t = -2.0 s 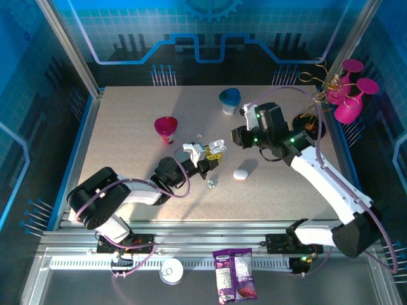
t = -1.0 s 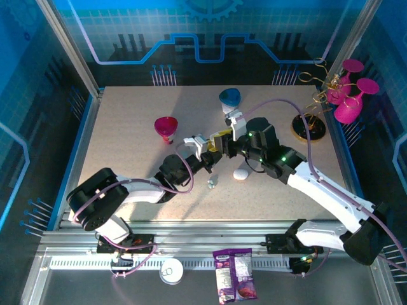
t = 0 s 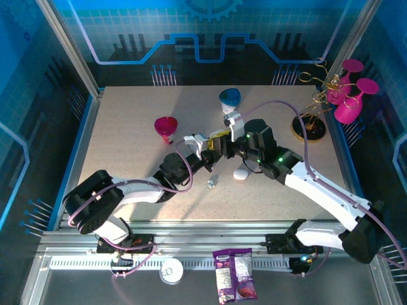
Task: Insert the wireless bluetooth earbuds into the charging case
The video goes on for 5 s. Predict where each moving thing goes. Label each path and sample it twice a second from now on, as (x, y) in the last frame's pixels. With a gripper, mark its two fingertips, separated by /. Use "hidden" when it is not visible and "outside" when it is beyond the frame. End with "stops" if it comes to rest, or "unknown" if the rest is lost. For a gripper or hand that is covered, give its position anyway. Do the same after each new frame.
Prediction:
white charging case: (217, 139) (218, 138) (219, 141) (222, 150) (221, 152) (219, 151) (217, 154) (216, 161) (218, 154) (221, 141) (220, 136)
robot's left gripper: (220, 140)/(223, 143) (220, 140)/(223, 143) (222, 144)/(225, 148) (224, 151)/(226, 156) (224, 153)/(226, 158) (221, 149)/(223, 153) (218, 155)/(219, 160) (219, 162)/(220, 166) (219, 162)/(220, 167) (203, 151)/(213, 172) (176, 152)/(195, 165)
robot's right gripper: (213, 139)/(217, 136) (213, 140)/(221, 136) (219, 134)/(233, 127) (226, 131)/(241, 127) (227, 142)/(242, 137) (231, 151)/(244, 142) (226, 163)/(229, 151) (222, 164)/(223, 157) (223, 164)/(223, 161) (227, 142)/(228, 141) (225, 133)/(227, 133)

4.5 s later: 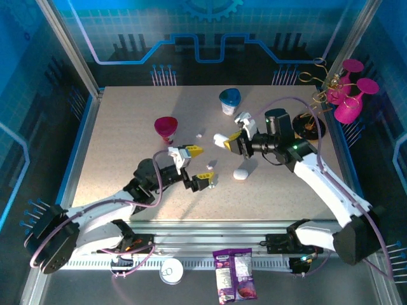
white charging case: (221, 141) (220, 136) (219, 130) (225, 131) stops
mint green charging case: hidden hidden (181, 156) (181, 156) hidden hidden hidden hidden hidden (196, 160) (202, 165)
robot's left gripper: (203, 151)/(214, 172) (176, 152)/(196, 165) (169, 156)/(189, 165) (168, 150)/(188, 158) (168, 157)/(181, 165) (174, 155)/(183, 161) (176, 157)/(183, 161) (177, 156)/(183, 160) (179, 156)/(184, 160) (192, 162)/(195, 167) (198, 165)/(199, 171)
robot's right gripper: (227, 143)/(228, 141) (225, 133)/(227, 133) (221, 130)/(224, 131) (227, 125)/(239, 124) (227, 133)/(240, 131) (228, 137)/(241, 134) (228, 135)/(241, 132) (230, 134)/(243, 130) (229, 135)/(242, 130) (212, 157)/(217, 143) (206, 170)/(207, 157)

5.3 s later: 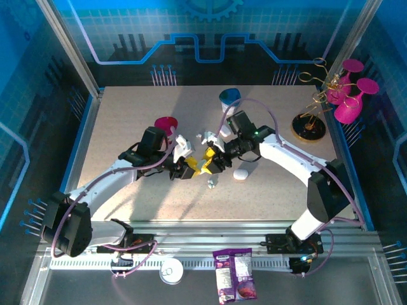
mint green charging case: (202, 166) (202, 166) (209, 152) (212, 146) (211, 150) stops
robot's left gripper: (198, 166)/(199, 171) (197, 161)/(201, 173) (196, 145)/(202, 164) (208, 143)/(212, 162) (211, 144)/(213, 159) stops
robot's right gripper: (203, 169)/(203, 161) (204, 168)/(204, 163) (215, 153)/(215, 148) (217, 146)/(217, 141) (216, 152)/(215, 146) stops

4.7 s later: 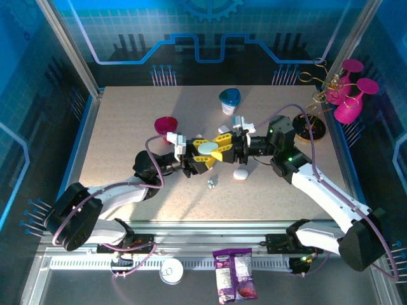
mint green charging case: (208, 149) (208, 149) (209, 149) (210, 150) (210, 153) (201, 153) (191, 155) (187, 157) (187, 157) (185, 158) (184, 159)
robot's left gripper: (214, 146)/(215, 157) (214, 145)/(215, 157) (214, 147)/(215, 155) (215, 148)/(216, 157) (216, 153)/(216, 162) (208, 155)/(209, 163) (193, 154)/(196, 163) (191, 156)/(194, 165) (191, 157)/(194, 166) (187, 158)/(190, 167) (188, 158)/(191, 168)
robot's right gripper: (213, 151)/(213, 145) (214, 150)/(214, 144) (214, 150)/(214, 144) (214, 154)/(216, 141) (215, 148)/(220, 133) (218, 151)/(226, 128) (223, 148)/(238, 142) (210, 176)/(219, 172) (205, 183)/(213, 179) (204, 186)/(211, 182) (205, 188)/(211, 184)

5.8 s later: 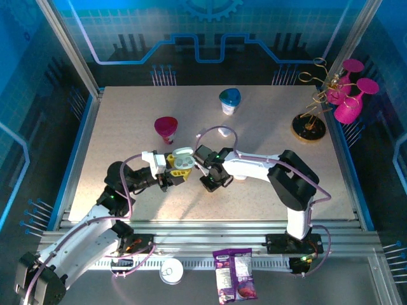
robot's right gripper: (210, 187)/(214, 185) (227, 187)/(231, 185) (227, 182)/(233, 180) (230, 192)/(238, 191) (228, 188)/(235, 188) (224, 182)/(231, 182) (223, 176)/(230, 176) (222, 181)/(229, 182) (221, 178)/(228, 179) (218, 177)/(226, 178) (217, 178)/(223, 178)

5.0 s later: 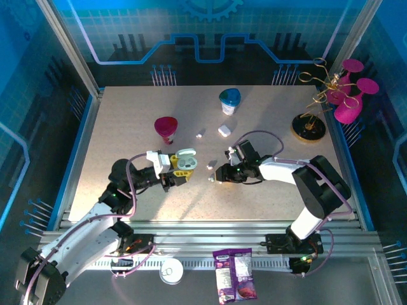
mint green charging case: (186, 160) (186, 160) (186, 160) (188, 161) (191, 160) (195, 159) (198, 158) (201, 158) (204, 155) (206, 152) (208, 150)
robot's left gripper: (190, 160)/(193, 169) (190, 160)/(193, 169) (190, 160)/(193, 169) (191, 161)/(194, 170) (194, 161)/(197, 170) (198, 161)/(201, 169) (200, 161)/(203, 170) (203, 158)/(206, 166) (206, 153)/(210, 161) (210, 150)/(214, 158) (210, 151)/(215, 158)
robot's right gripper: (217, 178)/(223, 178) (218, 179)/(223, 179) (221, 179)/(224, 179) (232, 167)/(236, 167) (244, 160)/(248, 159) (245, 159)/(249, 159) (248, 159)/(251, 159) (246, 158)/(250, 158) (230, 155)/(233, 155) (211, 152)/(215, 152) (207, 150)/(210, 150)

